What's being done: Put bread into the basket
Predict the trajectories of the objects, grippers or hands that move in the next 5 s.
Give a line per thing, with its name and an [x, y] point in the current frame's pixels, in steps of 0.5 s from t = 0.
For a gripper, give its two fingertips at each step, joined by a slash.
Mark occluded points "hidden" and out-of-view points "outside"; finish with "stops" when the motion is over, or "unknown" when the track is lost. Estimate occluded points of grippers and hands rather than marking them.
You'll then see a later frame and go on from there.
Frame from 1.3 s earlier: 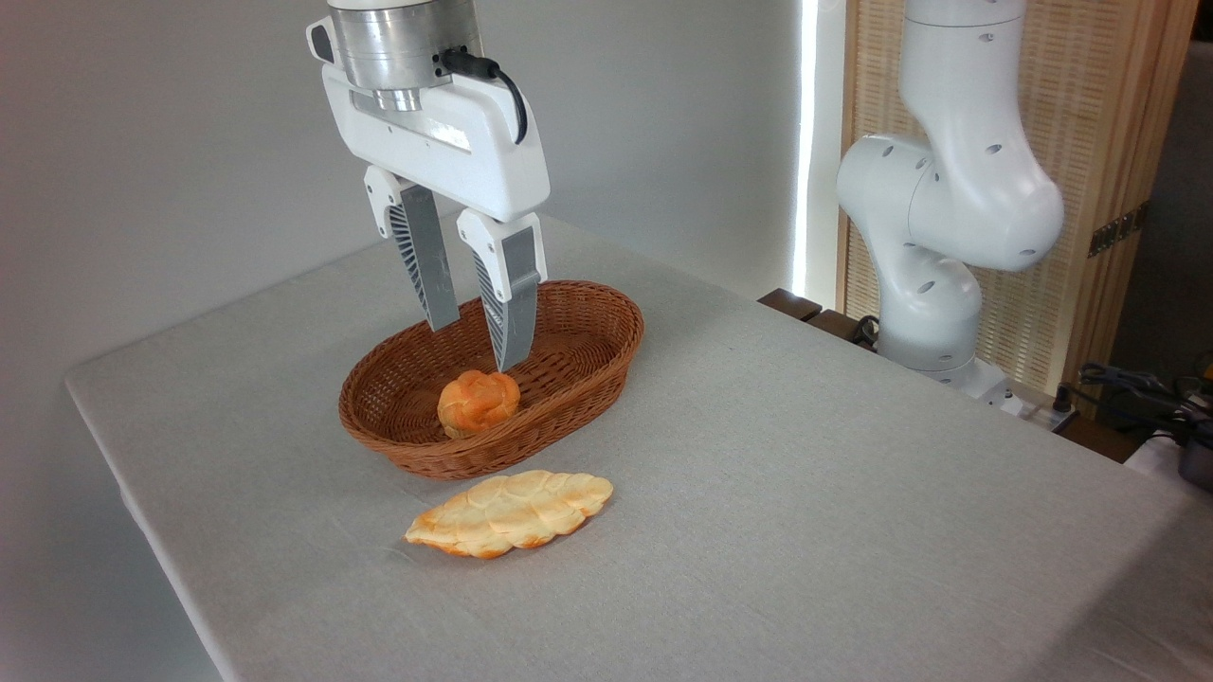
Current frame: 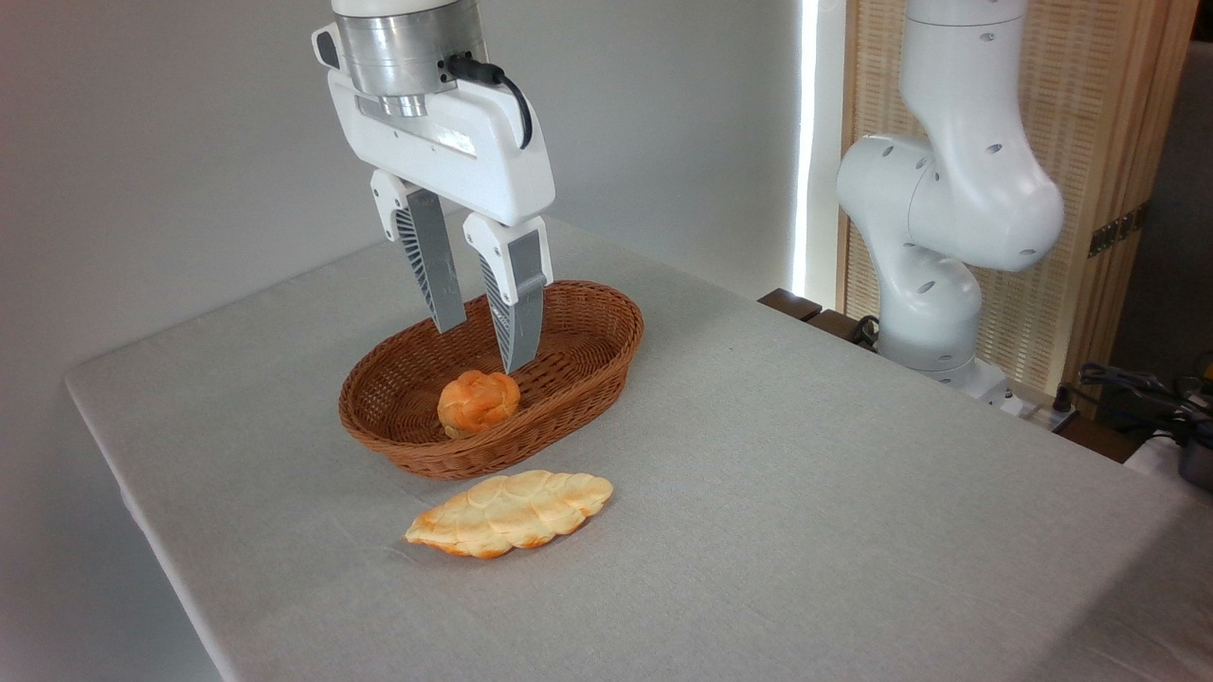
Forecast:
long braided bread: [510, 513] [510, 513] [510, 513] [510, 513] [510, 515] [511, 515] [519, 441] [523, 402] [526, 377] [529, 352] [528, 356]
robot gripper: [451, 328]/[519, 368] [455, 373]/[510, 417] [519, 462]/[546, 511] [521, 483]/[544, 536] [527, 488]/[541, 539] [530, 498]/[540, 529] [541, 423]/[554, 447] [538, 370]/[556, 397] [532, 328]/[555, 359] [525, 286]/[553, 320] [493, 278]/[534, 316]

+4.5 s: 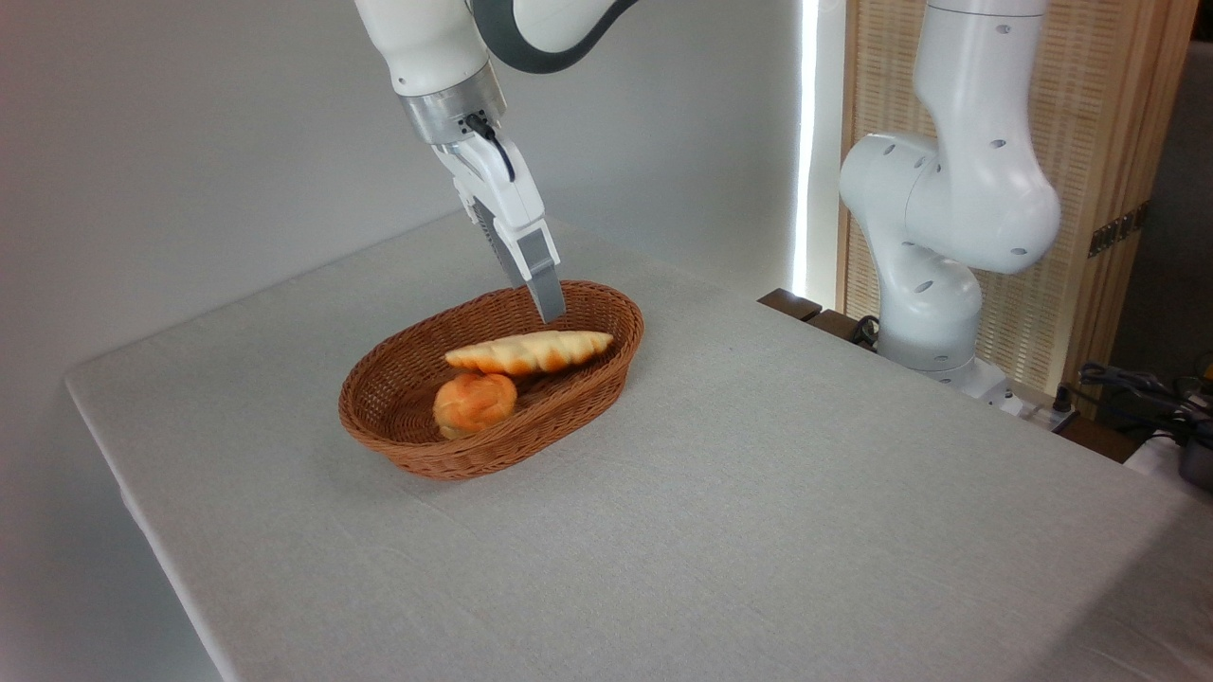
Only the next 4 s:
robot gripper: [525, 286]/[553, 320] [493, 278]/[534, 316] [462, 270]/[516, 312] [450, 279]/[508, 324] [455, 299]/[510, 343] [457, 313]/[511, 354] [449, 319]/[504, 360] [443, 325]/[501, 364] [449, 330]/[510, 368]

